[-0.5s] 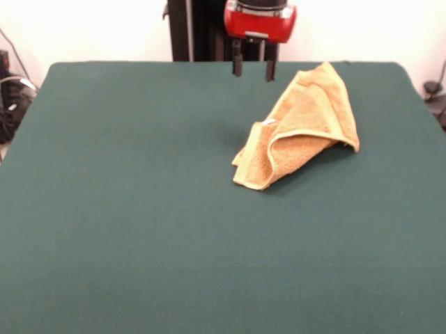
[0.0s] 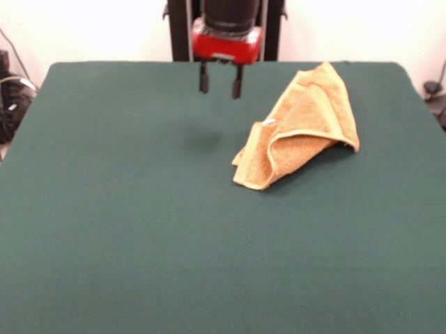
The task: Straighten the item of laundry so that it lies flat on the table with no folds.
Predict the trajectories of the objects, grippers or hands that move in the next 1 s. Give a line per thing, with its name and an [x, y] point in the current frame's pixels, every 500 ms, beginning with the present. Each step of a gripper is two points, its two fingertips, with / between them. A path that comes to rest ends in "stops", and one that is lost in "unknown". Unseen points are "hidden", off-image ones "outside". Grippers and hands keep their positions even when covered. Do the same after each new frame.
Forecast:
red robot gripper: [203, 93]/[236, 98] [165, 120]/[197, 127] [133, 140]/[163, 148]

